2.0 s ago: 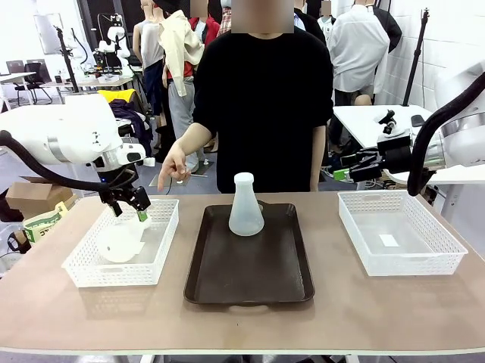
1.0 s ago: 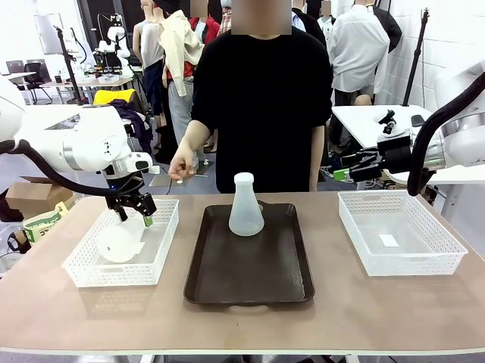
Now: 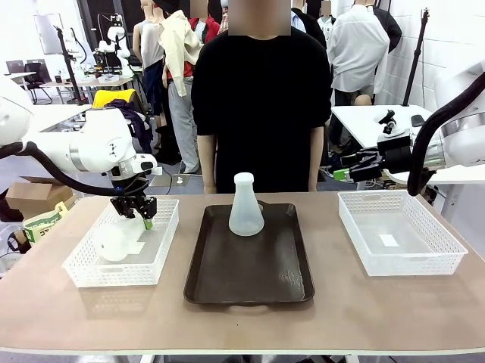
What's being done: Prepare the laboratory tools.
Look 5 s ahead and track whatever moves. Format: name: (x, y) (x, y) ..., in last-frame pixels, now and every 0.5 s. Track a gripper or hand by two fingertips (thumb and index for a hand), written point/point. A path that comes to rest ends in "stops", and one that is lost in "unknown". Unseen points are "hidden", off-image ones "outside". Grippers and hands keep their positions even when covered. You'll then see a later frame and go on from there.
translucent white conical flask: (118, 238) (118, 239) (118, 239) (118, 239) (118, 239) (107, 225) (99, 215) stops
hand on the right: (306, 203)/(310, 212) (306, 202)/(310, 211) (306, 202)/(310, 211) (305, 201)/(308, 210) (305, 201)/(308, 210) (309, 200)/(313, 209) (312, 196)/(316, 206) (297, 175)/(299, 185) (281, 165)/(282, 183) (280, 176)/(279, 204) (281, 178)/(279, 209)
robot's left gripper: (149, 229)/(136, 227) (149, 229)/(136, 228) (149, 229)/(136, 228) (149, 229)/(136, 228) (149, 229)/(136, 227) (141, 214)/(128, 212) (137, 204)/(124, 201) stops

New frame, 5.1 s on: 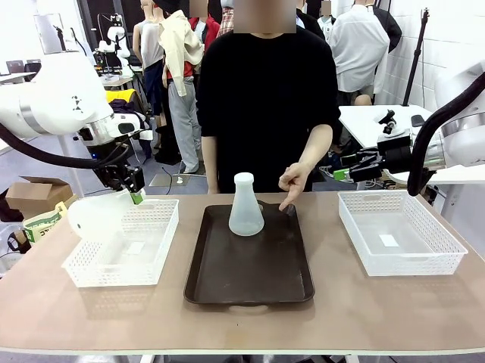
translucent white conical flask: (100, 215) (135, 184) (149, 176) (148, 183) (148, 187) (204, 197) (231, 208) (237, 225) (237, 240) stops
hand on the right: (281, 178)/(280, 209) (282, 177)/(280, 208) (283, 176)/(280, 207) (283, 176)/(280, 207) (283, 177)/(280, 207) (285, 177)/(282, 206) (294, 169)/(291, 192) (303, 186)/(303, 200) (306, 201)/(309, 210) stops
robot's left gripper: (139, 203)/(125, 200) (166, 168)/(157, 163) (182, 148)/(183, 142) (156, 164)/(166, 156) (156, 166)/(166, 157) (207, 176)/(214, 165) (242, 192)/(247, 181) (247, 212)/(255, 200) (244, 225)/(252, 214) (243, 225)/(251, 214) (233, 228)/(248, 211)

